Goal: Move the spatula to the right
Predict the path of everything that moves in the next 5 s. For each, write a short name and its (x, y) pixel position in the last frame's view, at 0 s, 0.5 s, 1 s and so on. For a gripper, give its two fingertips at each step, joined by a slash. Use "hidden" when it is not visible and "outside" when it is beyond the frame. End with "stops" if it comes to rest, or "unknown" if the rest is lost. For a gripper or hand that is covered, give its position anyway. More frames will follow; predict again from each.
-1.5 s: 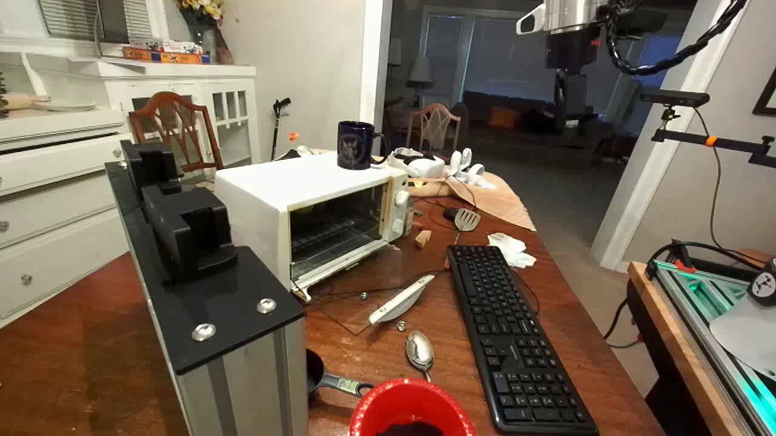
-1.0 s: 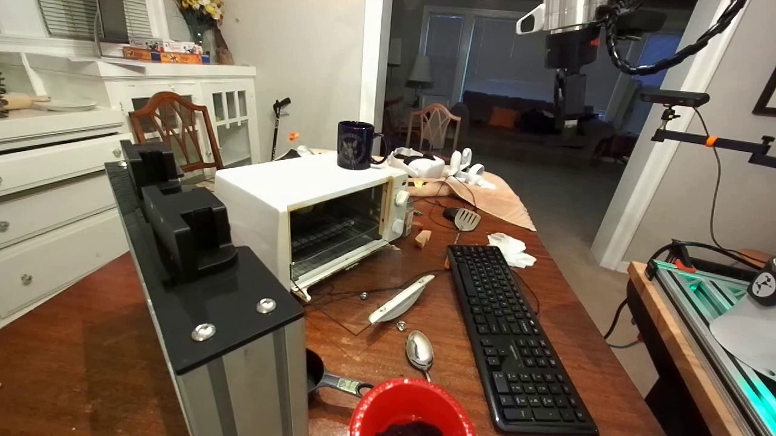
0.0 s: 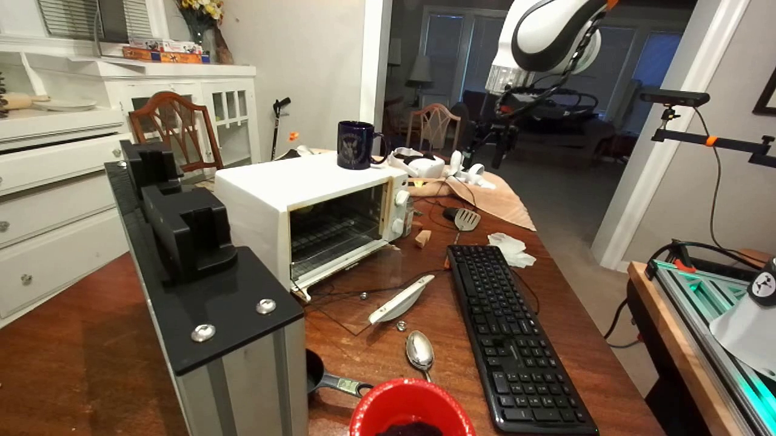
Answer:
gripper: (493, 168)/(467, 168) (483, 186)/(453, 183) (482, 185)/(452, 181) (485, 215)/(455, 211) (476, 233)/(447, 225) (466, 239)/(446, 234) (460, 241)/(446, 237) (457, 240)/(447, 238) (454, 240)/(451, 239) (453, 237)/(451, 236) (448, 225)/(446, 224)

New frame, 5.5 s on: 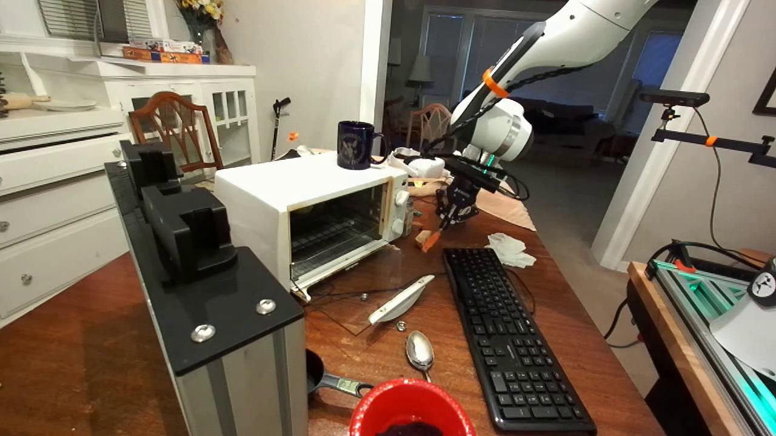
slotted spatula with orange handle: (444, 225) (452, 231) (451, 225) (453, 238) (457, 239) (459, 241) (464, 243) (470, 241) (482, 234) (501, 225) (517, 215)
gripper: (445, 229)/(443, 228) (454, 235)/(451, 234) (450, 226)/(448, 225) (454, 241)/(451, 241) (456, 239)/(453, 238) (459, 242)/(457, 242) (463, 246)/(461, 246) (471, 244)/(468, 244) (479, 236)/(476, 236) (496, 230)/(494, 231) (510, 217)/(508, 218)

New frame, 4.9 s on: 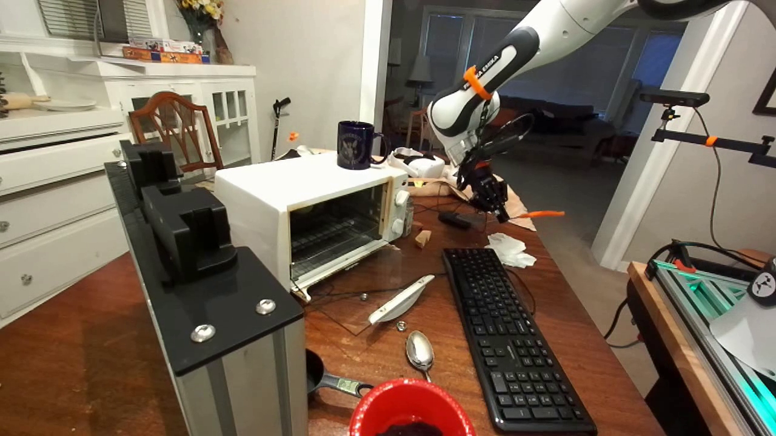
slotted spatula with orange handle: (515, 217) (522, 210) (525, 201) (532, 190) (512, 188) (499, 189) (501, 193) (504, 203) (501, 215) stops
gripper: (507, 220)/(506, 221) (513, 213)/(512, 215) (513, 207)/(513, 208) (523, 195)/(523, 195) (497, 189)/(496, 190) (489, 190)/(487, 191) (499, 191)/(496, 191) (503, 202)/(500, 202) (504, 214)/(501, 214) (506, 216)/(495, 215) (507, 195)/(480, 196)

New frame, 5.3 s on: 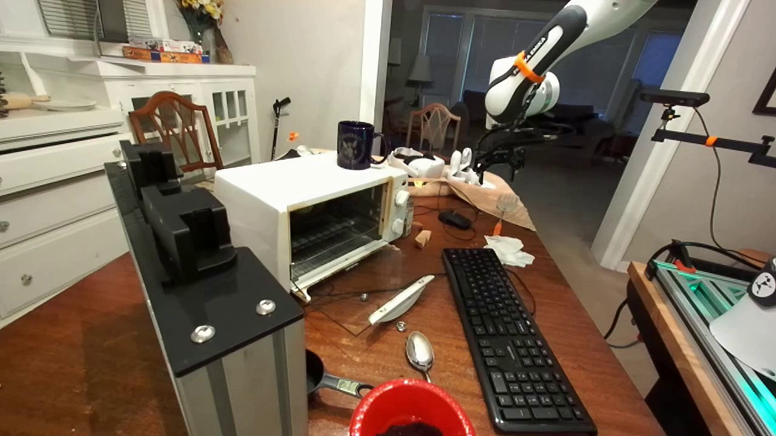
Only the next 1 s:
gripper: (510, 180)/(483, 183) (517, 155)/(494, 163) (520, 145)/(501, 155)

